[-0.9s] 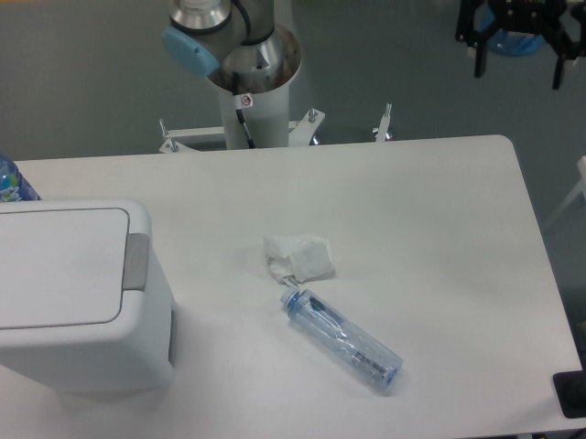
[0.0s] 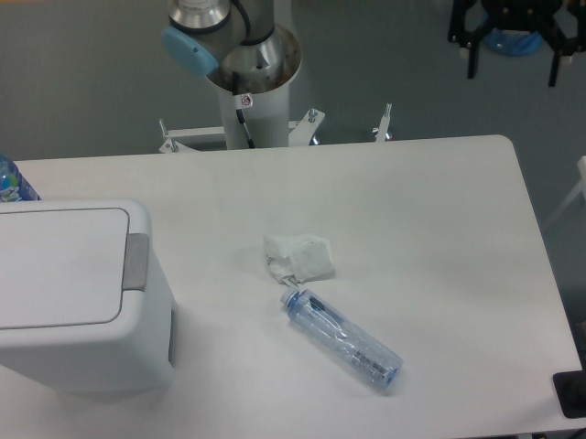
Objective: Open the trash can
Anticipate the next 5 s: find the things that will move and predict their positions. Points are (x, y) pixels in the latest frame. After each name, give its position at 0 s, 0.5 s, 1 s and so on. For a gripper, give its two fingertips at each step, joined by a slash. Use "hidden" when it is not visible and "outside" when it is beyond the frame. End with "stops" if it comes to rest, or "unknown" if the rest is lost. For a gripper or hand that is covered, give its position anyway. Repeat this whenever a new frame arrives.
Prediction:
gripper: (543, 107)/(467, 100) (512, 134)/(432, 136) (472, 183)/(392, 190) (361, 235)/(284, 236) (290, 268)/(215, 269) (255, 284)/(181, 285) (236, 285)/(163, 286) (215, 292)/(142, 291) (211, 295)/(138, 294) stops

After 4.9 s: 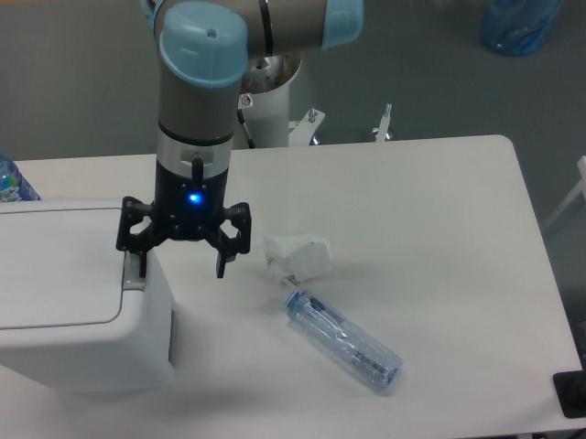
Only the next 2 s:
gripper: (210, 297)/(138, 296) (210, 297)/(138, 296) (210, 298)/(138, 297) (238, 299)/(161, 301) (373, 265)/(296, 277)

